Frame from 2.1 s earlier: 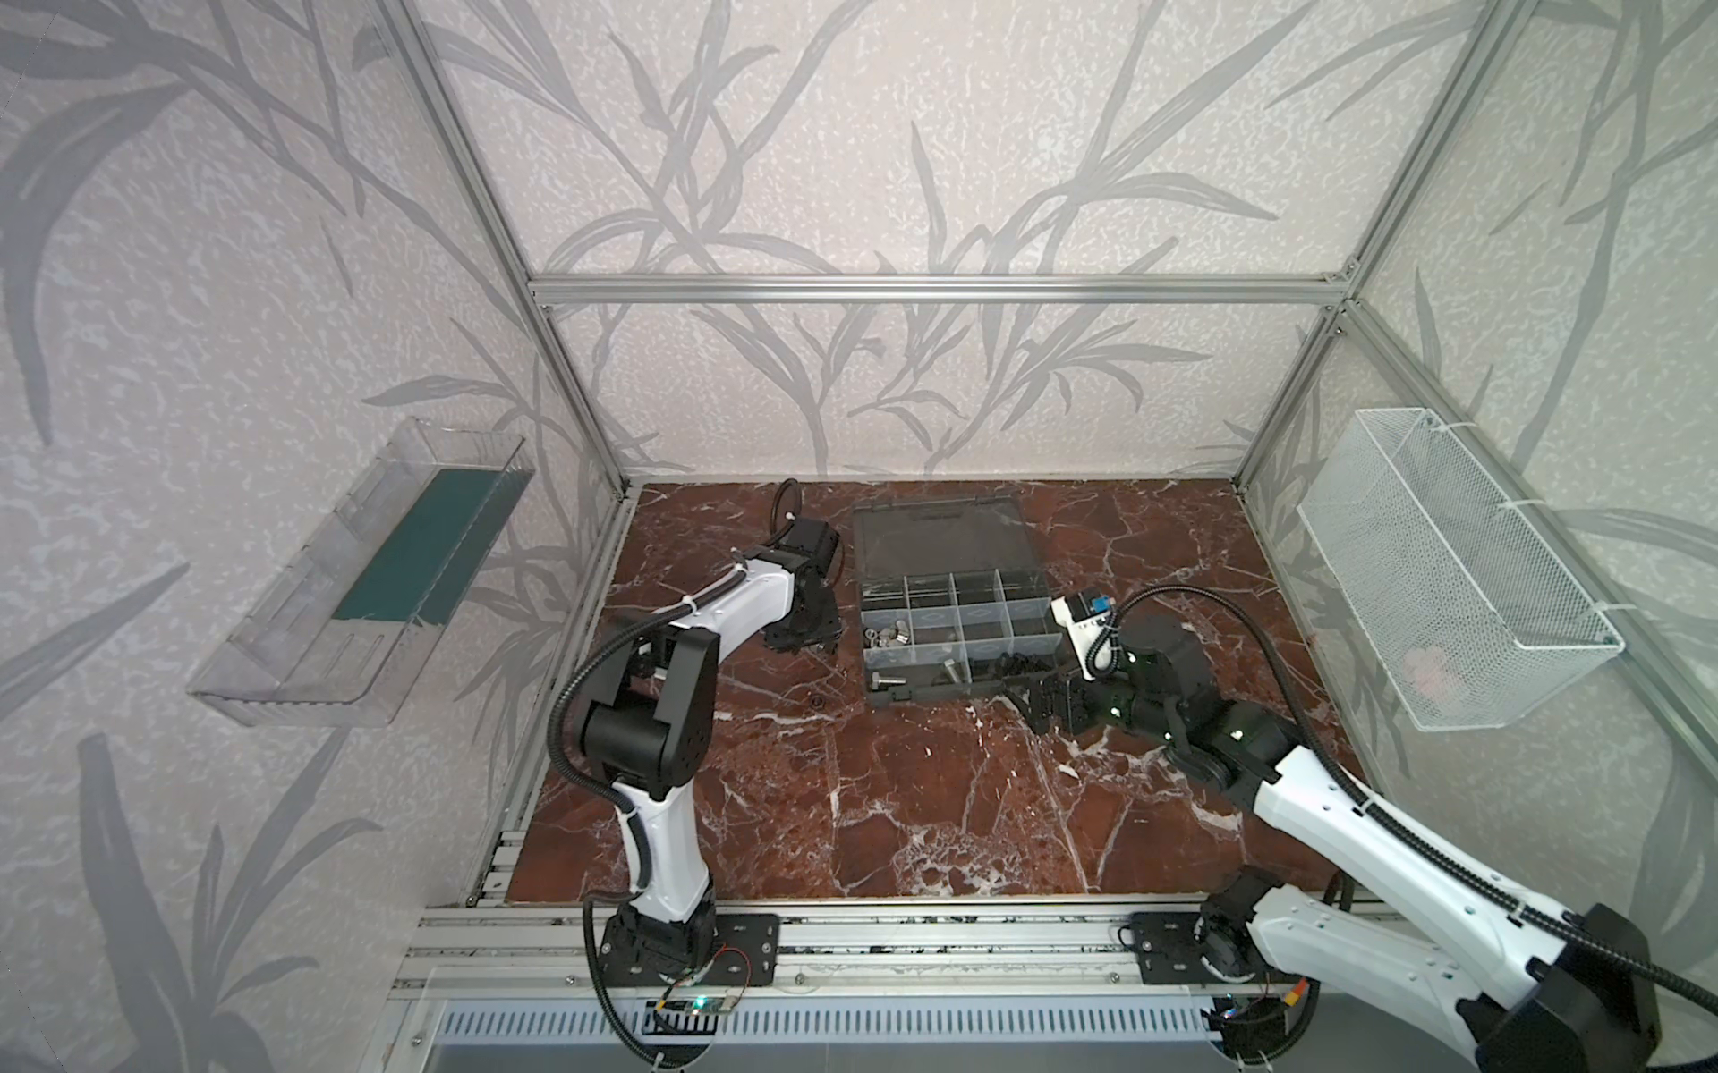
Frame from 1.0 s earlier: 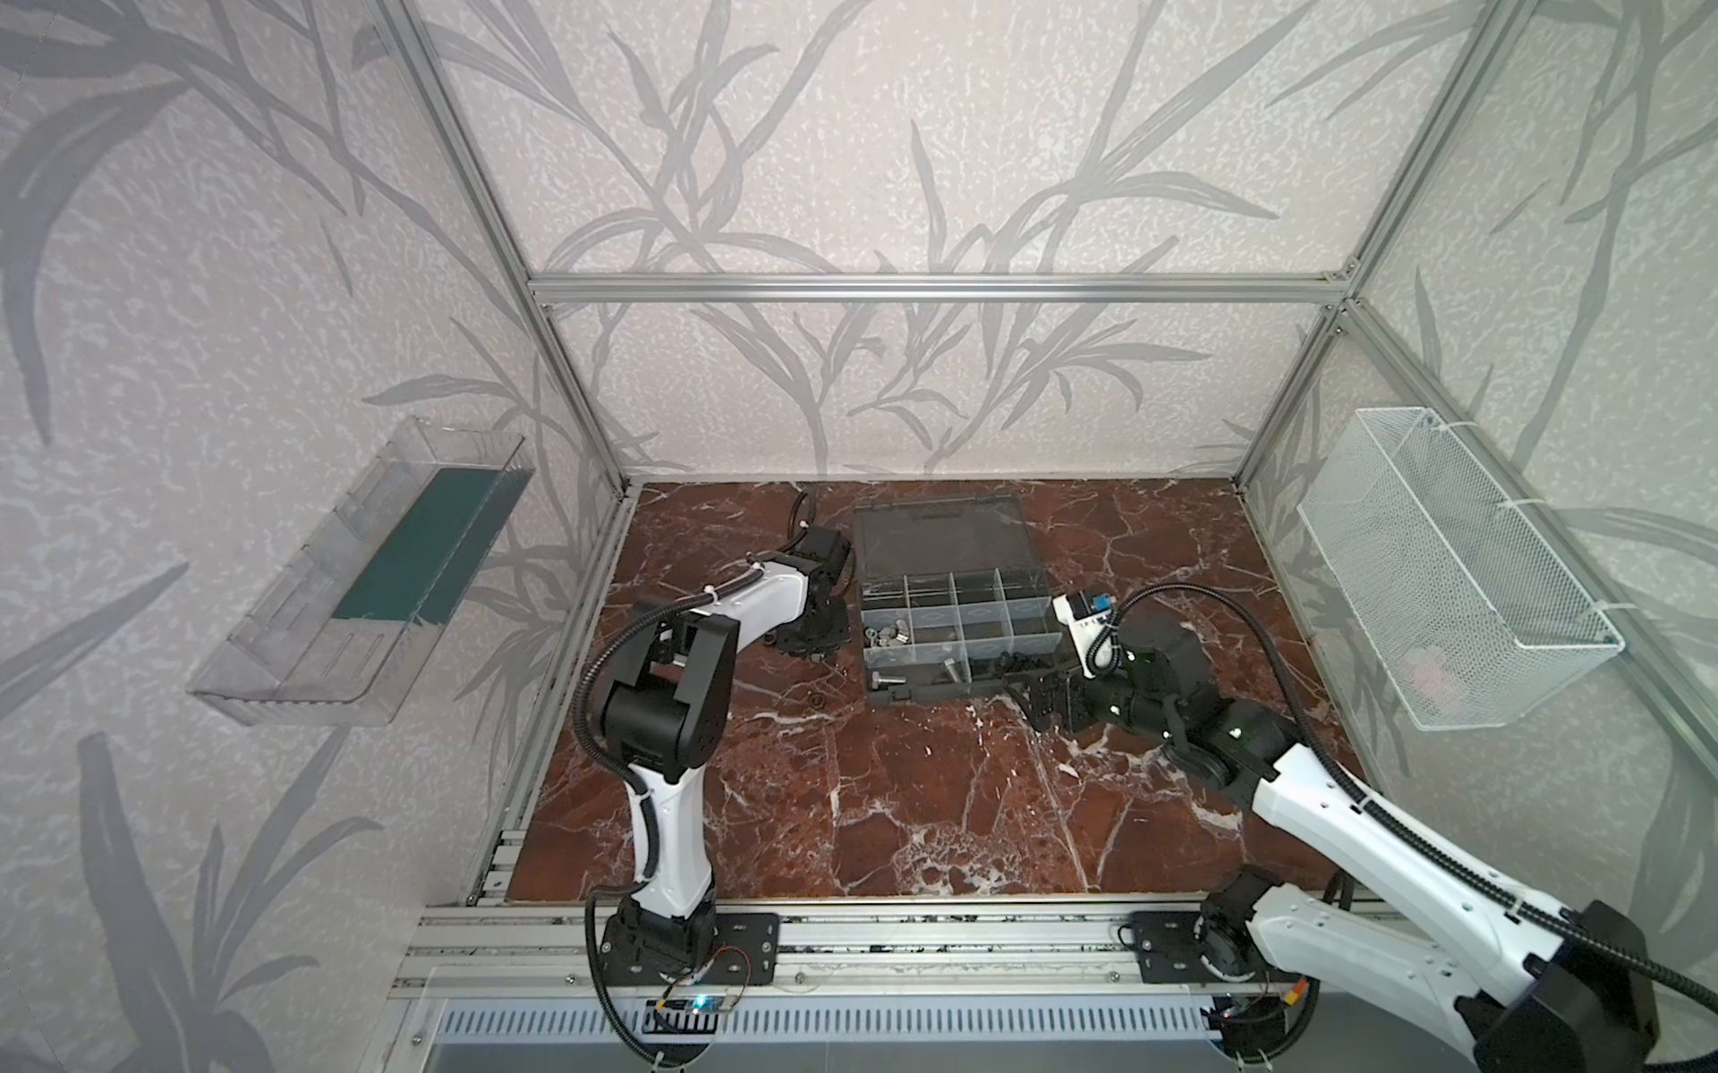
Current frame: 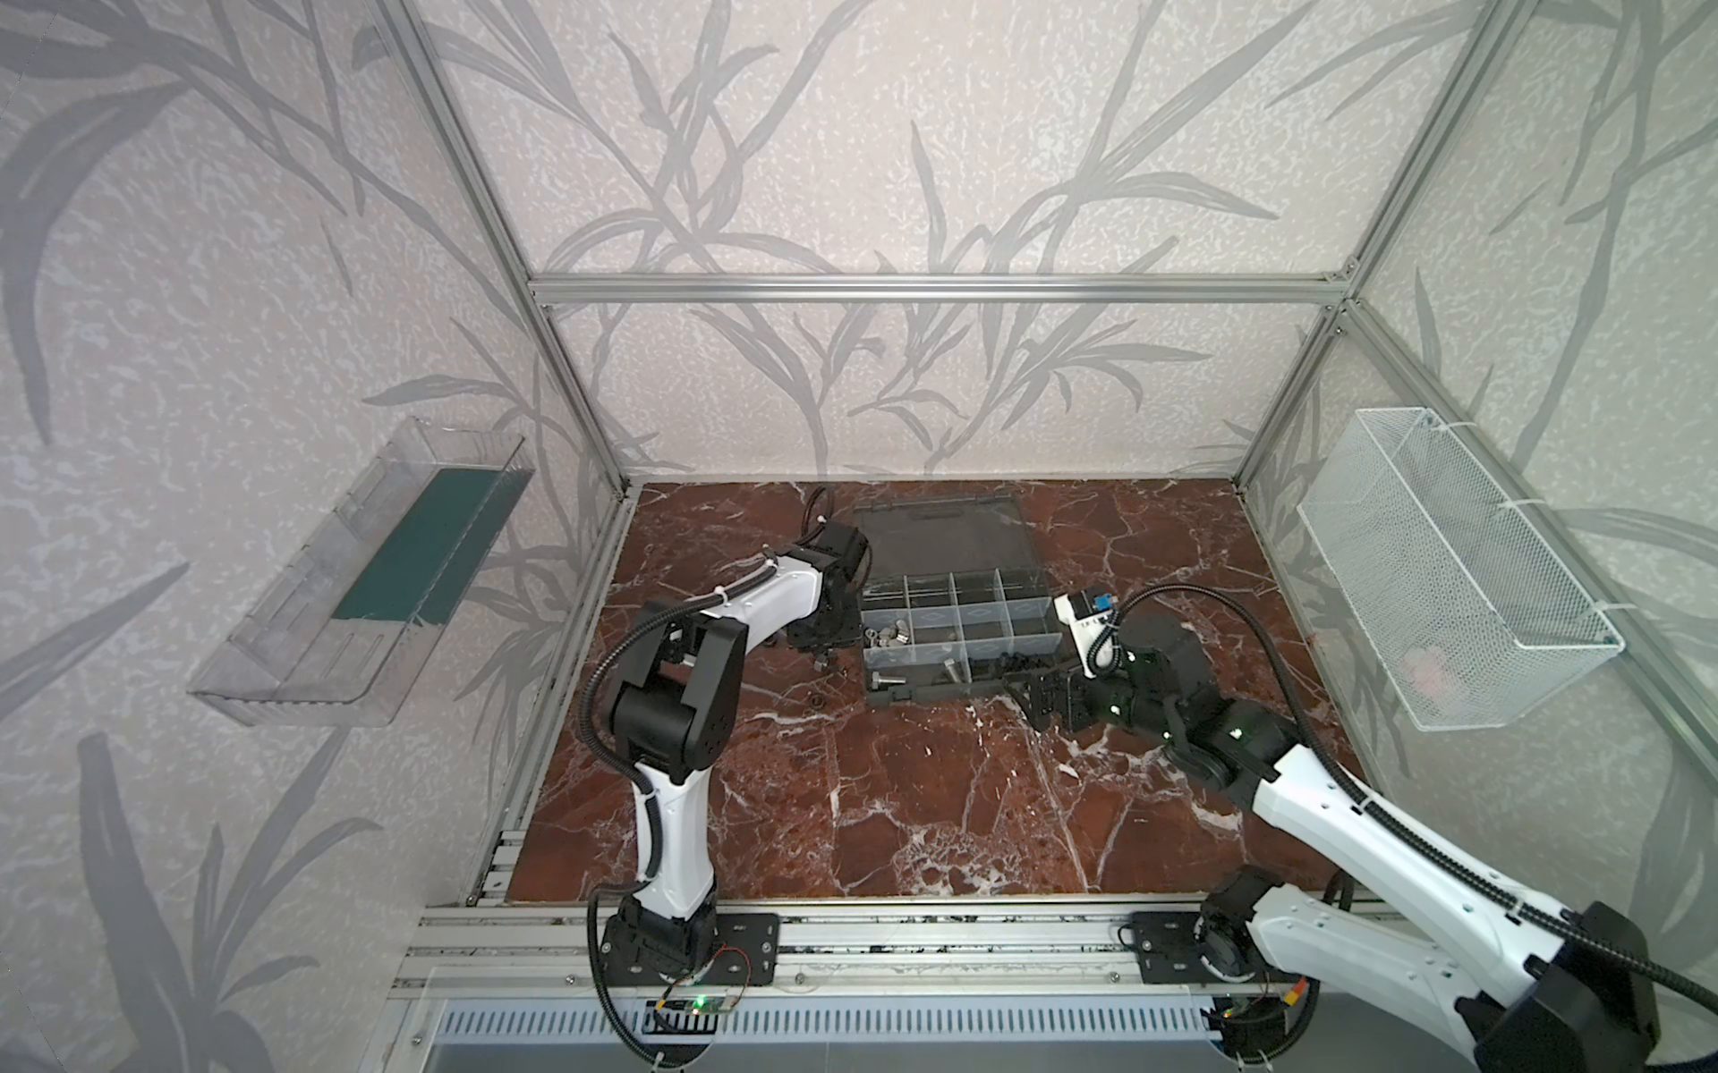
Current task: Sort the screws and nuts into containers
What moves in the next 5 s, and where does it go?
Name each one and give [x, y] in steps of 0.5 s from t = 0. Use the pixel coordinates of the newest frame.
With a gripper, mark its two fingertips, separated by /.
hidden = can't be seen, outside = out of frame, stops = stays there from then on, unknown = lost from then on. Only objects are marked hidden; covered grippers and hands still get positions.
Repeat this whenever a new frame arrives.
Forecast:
black nut: [827, 644] [827, 644] [832, 631] [853, 597] [876, 601] stops
robot's left gripper: [818, 644]/[840, 641] [815, 650]/[830, 648] [823, 633]/[832, 632] [863, 578]/[873, 577] [845, 592]/[882, 586] [802, 678]/[835, 671] [809, 702]/[836, 697] [815, 699]/[827, 697] [850, 573]/[862, 570] [867, 586]/[888, 583] [814, 599]/[854, 591]

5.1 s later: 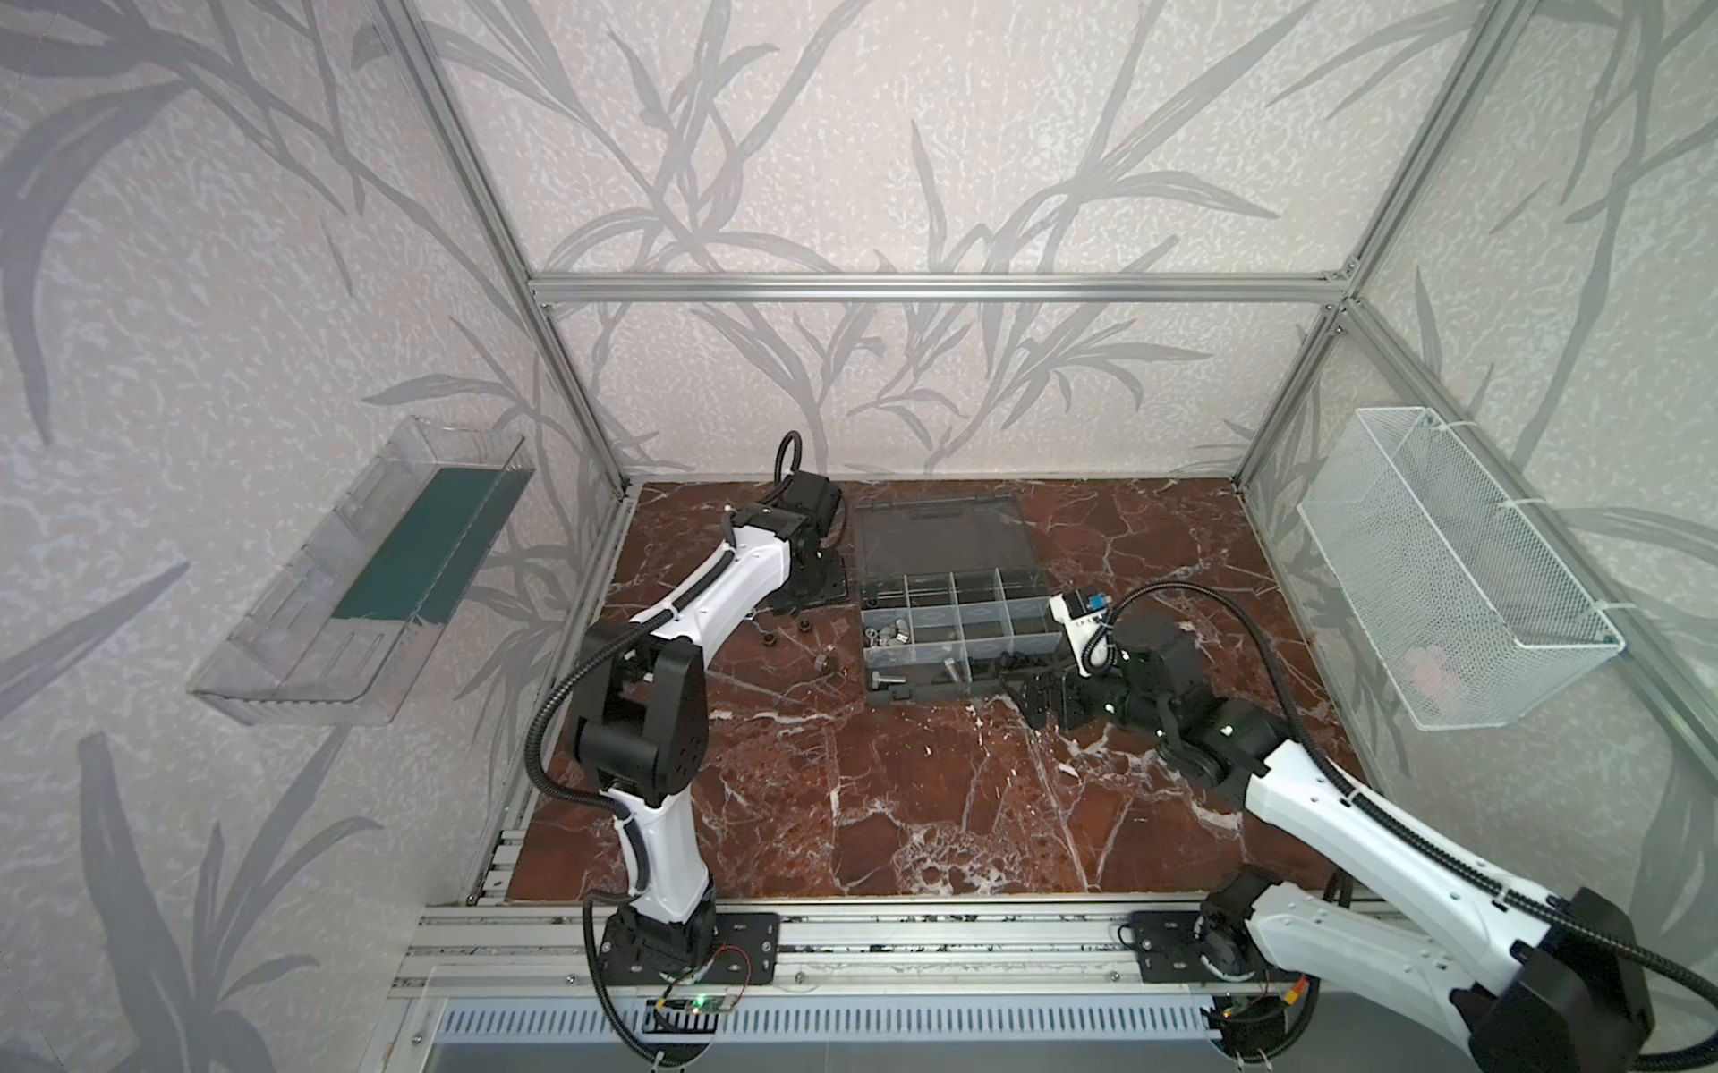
black nut: [805, 628] [805, 628] [811, 621] [816, 614] [858, 585] [878, 599] stops
black nut: [770, 638] [770, 638] [770, 638] [770, 638] [770, 638] hidden [770, 638] [768, 638] [765, 638] [770, 638] [835, 600]
robot's left gripper: [799, 604]/[838, 596] [801, 622]/[831, 616] [802, 628]/[821, 624] [819, 610]/[830, 609] [875, 572]/[890, 570] [849, 591]/[880, 587] [753, 633]/[789, 622] [754, 642]/[781, 632] [759, 640]/[779, 632] [777, 638]/[785, 635] [838, 585]/[845, 584]

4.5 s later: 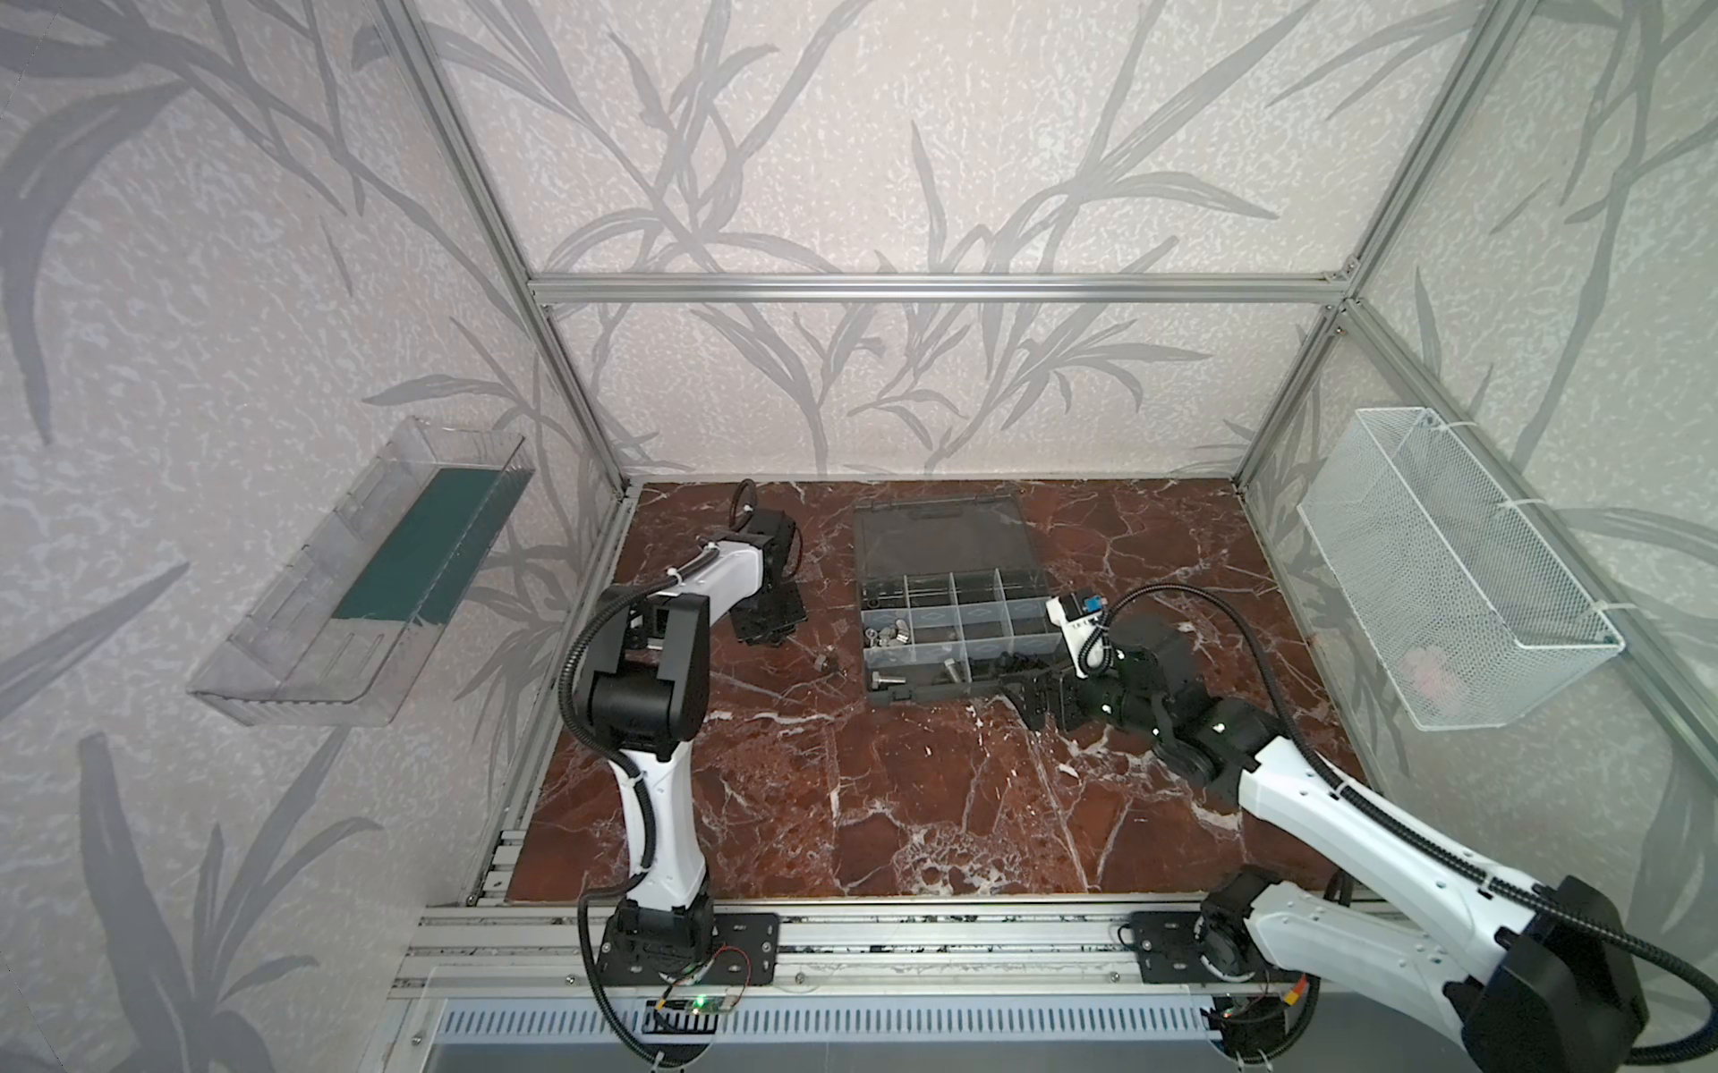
black nut: [770, 638] [835, 600] [870, 588] stops
black nut: [827, 663] [827, 663] [827, 663] [827, 663] [827, 663] [827, 663] [827, 663] [827, 663] [829, 640] [852, 607] [876, 599]
robot's left gripper: [777, 638]/[785, 635] [838, 585]/[845, 584] [881, 585]/[893, 583] [847, 594]/[881, 587] [825, 660]/[856, 645] [836, 656]/[857, 644] [823, 664]/[846, 653] [816, 670]/[839, 661] [825, 666]/[833, 664] [866, 549]/[874, 547] [867, 594]/[895, 587]

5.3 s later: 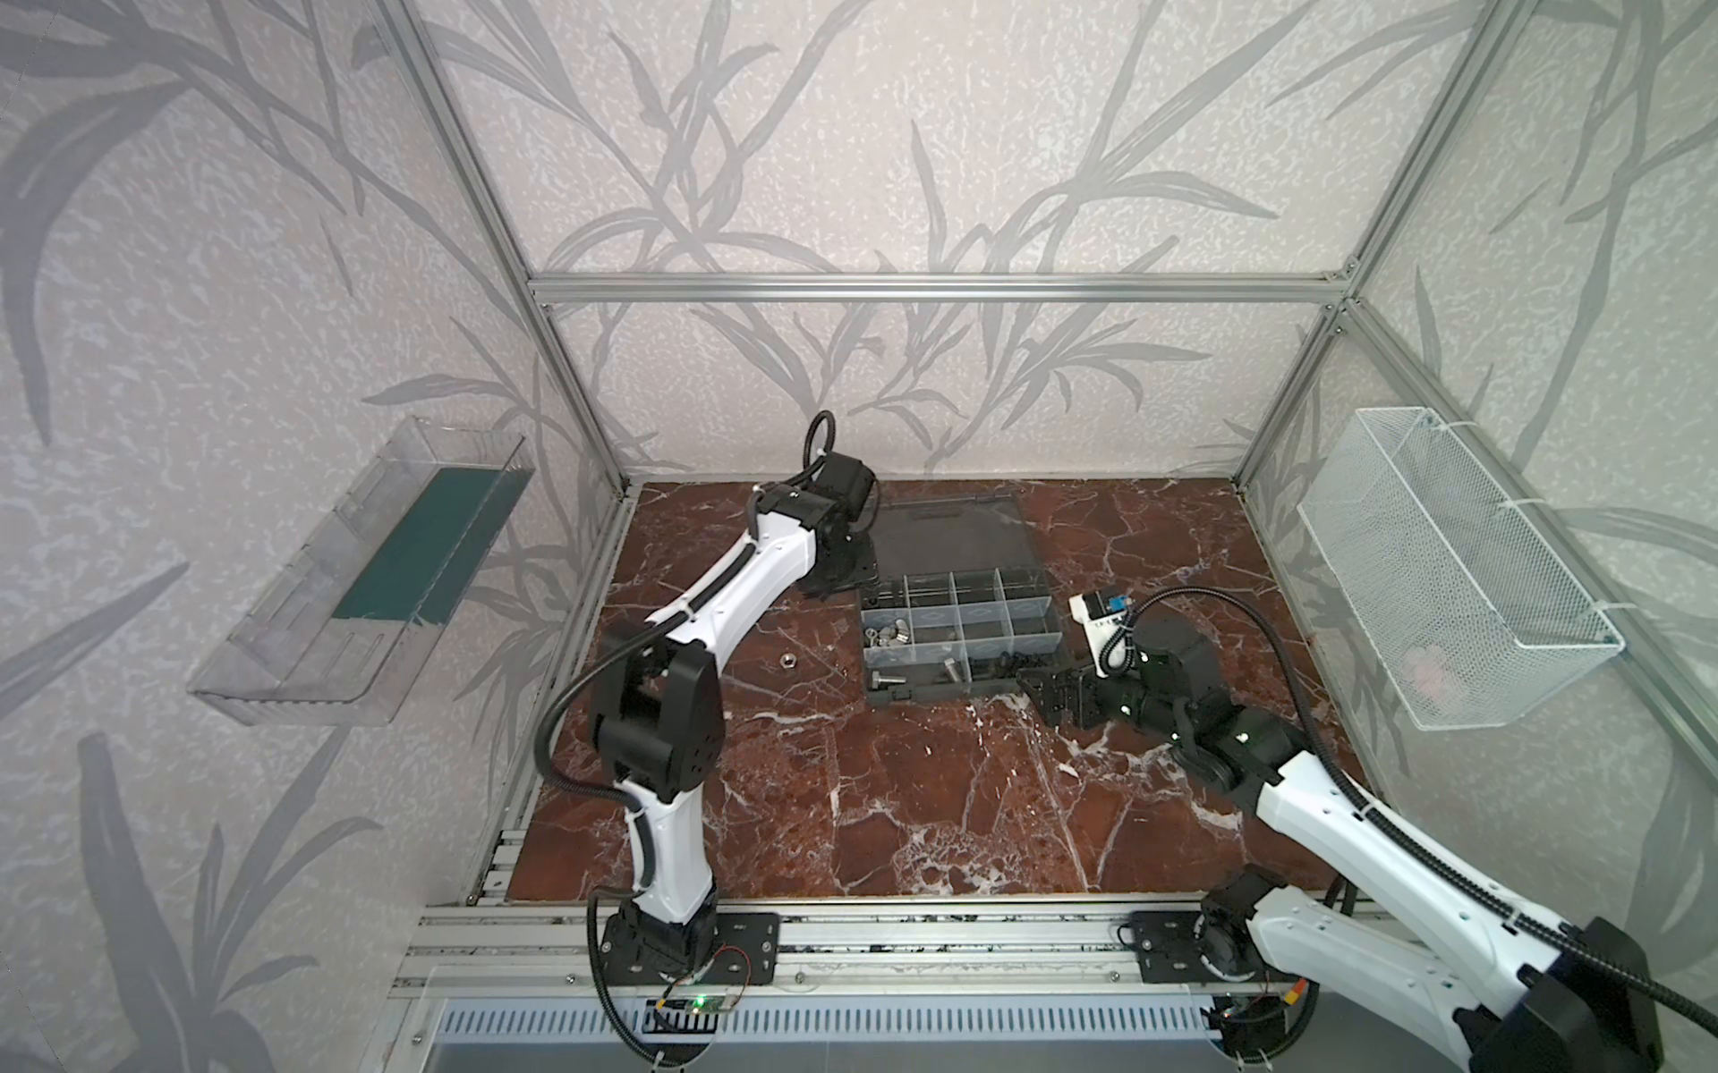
silver nut: [787, 663] [787, 663] [787, 663] [795, 651] [856, 581] [911, 590] [915, 604] stops
silver nut: hidden hidden hidden hidden hidden hidden hidden [749, 614] [749, 614] [746, 614] [859, 563]
robot's left gripper: [827, 587]/[864, 578] [776, 665]/[808, 657] [779, 665]/[802, 658] [790, 663]/[801, 660] [875, 558]/[886, 556] [913, 583]/[931, 580] [870, 571]/[903, 565] [739, 615]/[772, 602] [738, 622]/[764, 612] [751, 615]/[760, 611] [868, 555]/[877, 552]

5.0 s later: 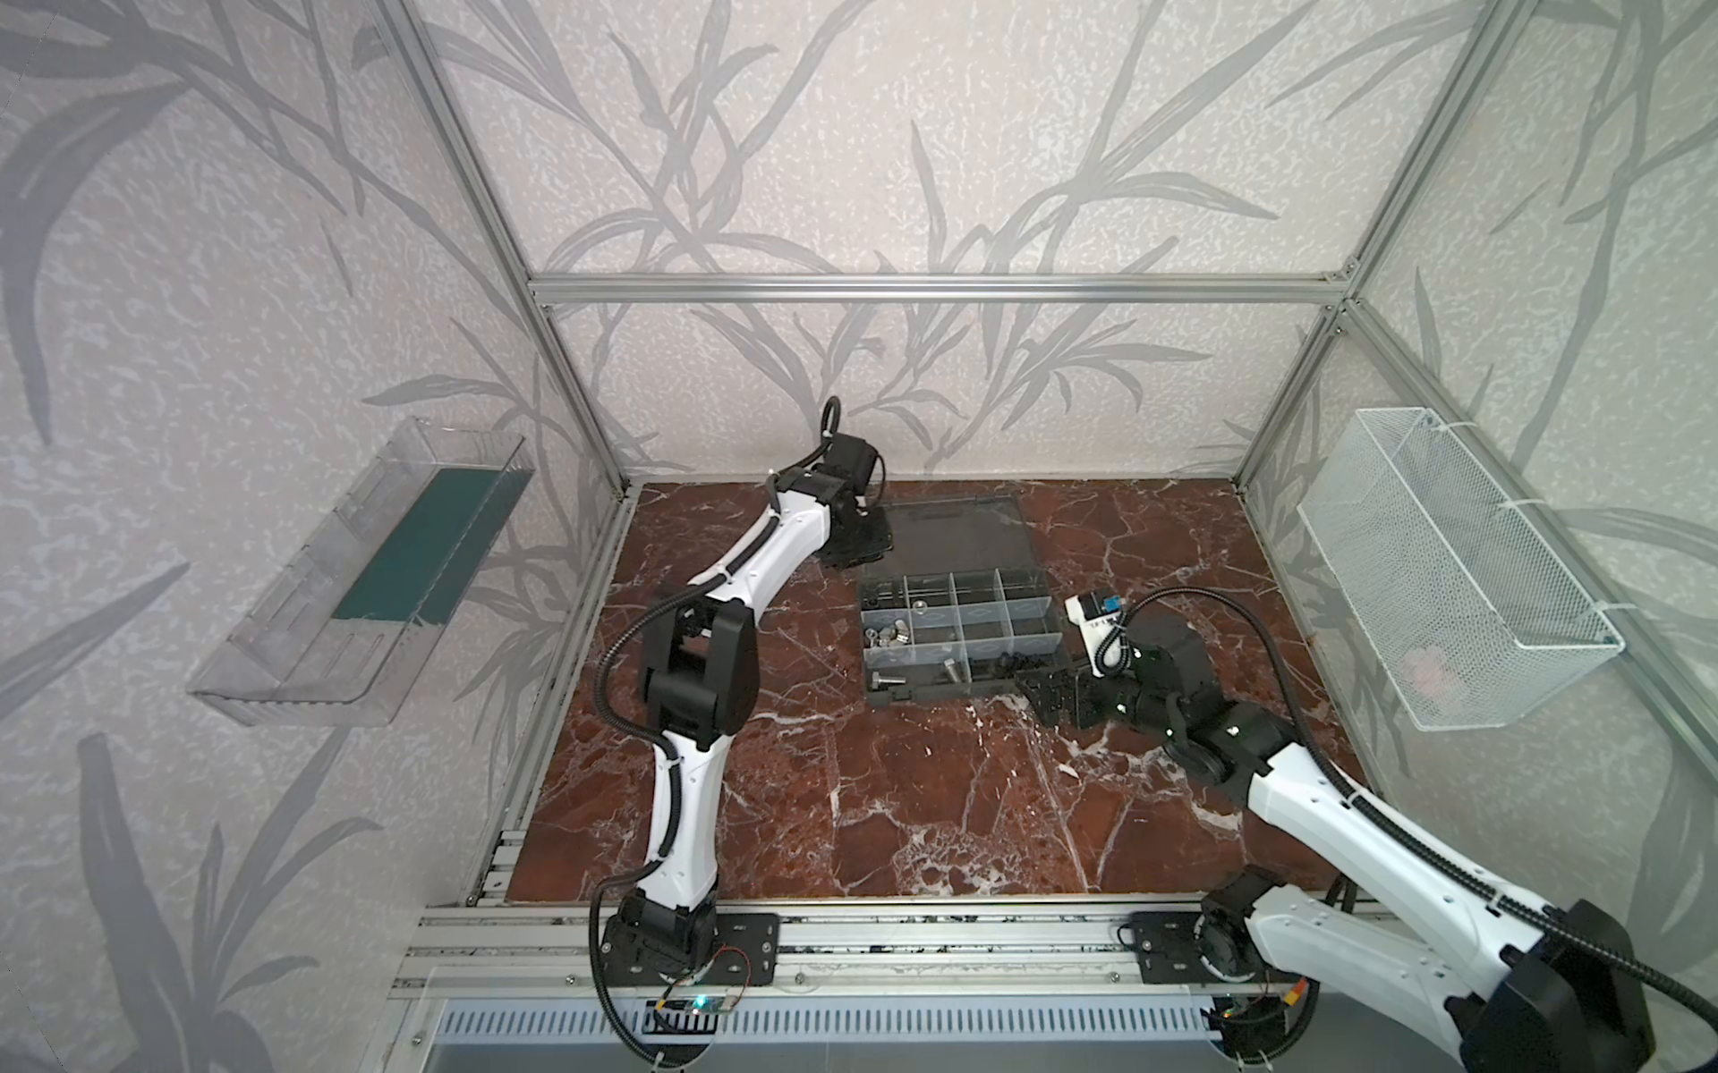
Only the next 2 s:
silver nut: [859, 563] [899, 579] [930, 590] stops
robot's left gripper: [868, 555]/[877, 552] [917, 576]/[931, 573] [912, 579]/[946, 572] [655, 615]/[723, 592] [643, 647]/[706, 625]
robot's right gripper: [1017, 677]/[1069, 658] [1024, 671]/[1078, 654] [1036, 663]/[1093, 649] [1129, 639]/[1200, 640] [1109, 636]/[1177, 632]

